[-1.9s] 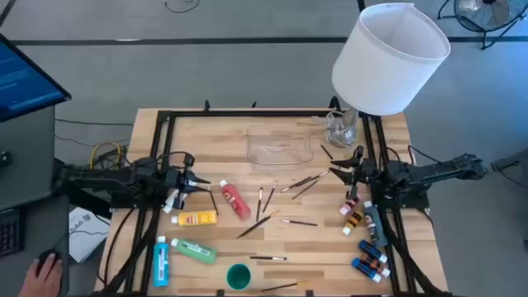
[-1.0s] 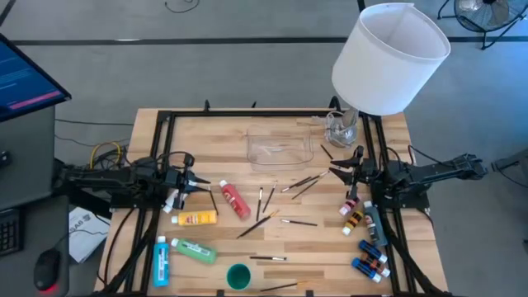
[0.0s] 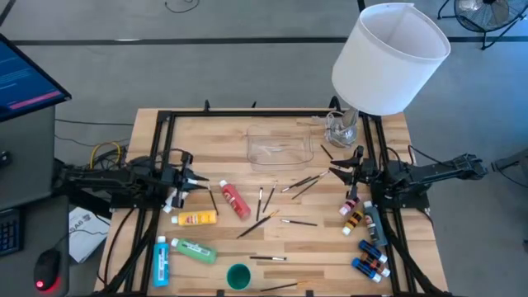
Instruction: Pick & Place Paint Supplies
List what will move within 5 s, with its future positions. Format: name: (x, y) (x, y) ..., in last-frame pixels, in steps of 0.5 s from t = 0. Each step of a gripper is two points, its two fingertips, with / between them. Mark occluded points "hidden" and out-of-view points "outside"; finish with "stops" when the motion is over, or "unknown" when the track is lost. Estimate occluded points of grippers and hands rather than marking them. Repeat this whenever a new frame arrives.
robot's left gripper: (208, 182)/(208, 183) (188, 169)/(188, 170) (187, 162)/(187, 163) (192, 156)/(192, 157) (184, 154)/(184, 154) (242, 176)/(241, 176) (229, 186)/(229, 186) (227, 197)/(227, 197) (229, 180)/(229, 180) (234, 168)/(236, 174) (233, 159)/(235, 164)
robot's right gripper: (328, 168)/(329, 162) (328, 168)/(329, 162) (336, 155)/(338, 150) (360, 137)/(361, 133) (376, 127)/(378, 123) (380, 125)/(382, 120) (378, 125)/(380, 120) (373, 126)/(375, 122) (369, 128)/(371, 123) stops

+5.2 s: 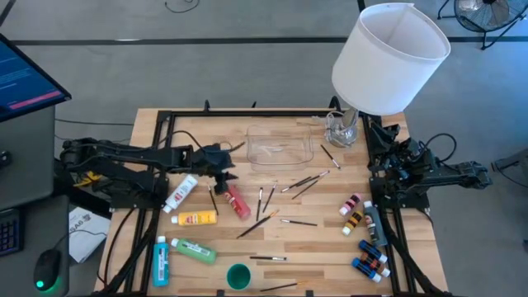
pink paint bottle: (235, 200) (235, 200) (237, 198) (238, 197) (237, 198) (237, 200) (237, 200) (237, 200) (243, 200) (252, 196) (255, 195)
robot's left gripper: (235, 170)/(236, 175) (229, 175)/(230, 188) (228, 186)/(227, 197) (234, 187)/(233, 198) (233, 192)/(232, 203) (228, 195)/(227, 205) (232, 195)/(231, 204) (232, 197)/(232, 203) (238, 198)/(238, 205) (250, 192)/(250, 199) (251, 191)/(251, 198)
robot's right gripper: (368, 128)/(370, 124) (368, 128)/(370, 124) (368, 128)/(370, 124) (368, 128)/(369, 124) (367, 129)/(369, 124) (366, 129)/(368, 124) (358, 131)/(360, 126) (323, 144)/(328, 134) (287, 166)/(291, 154) (273, 176)/(276, 164) (269, 200)/(269, 185)

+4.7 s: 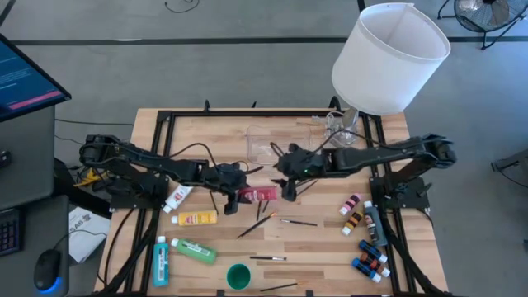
pink paint bottle: (255, 194) (255, 195) (255, 194) (255, 193) (254, 191) (252, 189) (262, 183) (274, 177) (274, 173) (274, 170) (274, 168)
robot's left gripper: (251, 192)/(251, 199) (251, 192)/(251, 199) (252, 191)/(252, 198) (254, 191)/(253, 198) (254, 189)/(254, 197) (242, 176)/(240, 187) (228, 178)/(226, 189) (224, 167)/(223, 178) (253, 155)/(253, 169) (259, 156)/(257, 175) (261, 157)/(259, 174)
robot's right gripper: (270, 183)/(272, 171) (266, 201)/(266, 185) (266, 198)/(267, 182) (267, 198)/(268, 182) (267, 194)/(268, 185) (263, 193)/(264, 184) (269, 197)/(269, 186) (283, 188)/(282, 175) (280, 181)/(280, 168) stops

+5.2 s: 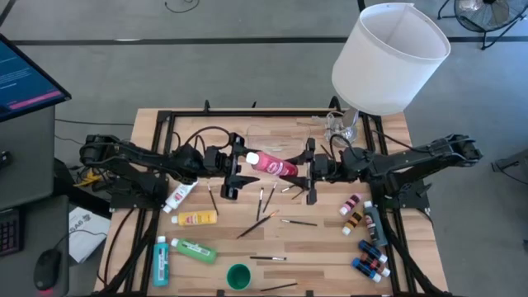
pink paint bottle: (273, 165) (272, 163) (271, 162) (272, 161) (273, 162) (273, 162) (273, 161) (272, 163) (272, 162) (276, 158) (282, 151)
robot's left gripper: (261, 156)/(259, 174) (263, 154)/(261, 171) (263, 153)/(262, 163) (264, 158)/(264, 164) (266, 158)/(265, 166) (267, 155)/(265, 170) (281, 160)/(280, 169) (276, 161)/(274, 175) (272, 159)/(270, 169) (272, 158)/(271, 167) (278, 163)/(277, 170)

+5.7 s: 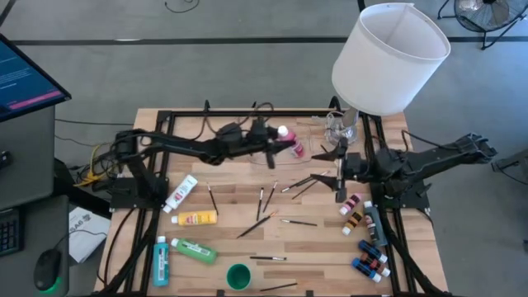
pink paint bottle: (291, 142) (300, 132) (299, 125) (299, 131) (300, 132) (300, 133) (300, 134) stops
robot's left gripper: (294, 134)/(295, 138) (302, 122)/(305, 126) (300, 118)/(303, 121) (302, 124)/(306, 127) (302, 127)/(305, 130) (301, 127)/(305, 130) (301, 127)/(306, 131) (301, 127)/(306, 132) (300, 128)/(305, 133) (297, 129)/(305, 137) (295, 129)/(303, 138)
robot's right gripper: (310, 175)/(311, 158) (322, 178)/(322, 161) stops

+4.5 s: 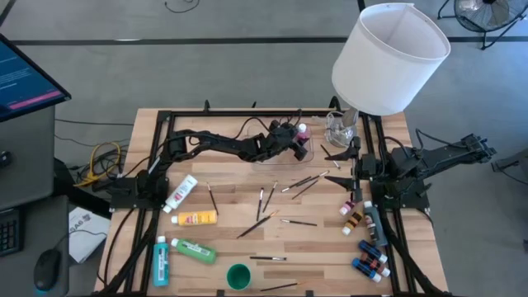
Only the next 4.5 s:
robot's left gripper: (297, 129)/(305, 137) (295, 129)/(303, 138) (290, 133)/(298, 142) (280, 157)/(284, 168) (250, 167)/(250, 181) (231, 163)/(228, 178) (229, 165)/(225, 179) (224, 167)/(219, 181) (224, 169)/(219, 182) (223, 174)/(218, 188)
robot's right gripper: (324, 177)/(324, 160) (324, 178)/(324, 161) (324, 178)/(324, 161) (324, 178)/(324, 161) (324, 178)/(324, 161) (311, 172)/(313, 155) (276, 177)/(278, 161) (239, 200)/(239, 185) (217, 216)/(217, 202) (206, 222)/(205, 208)

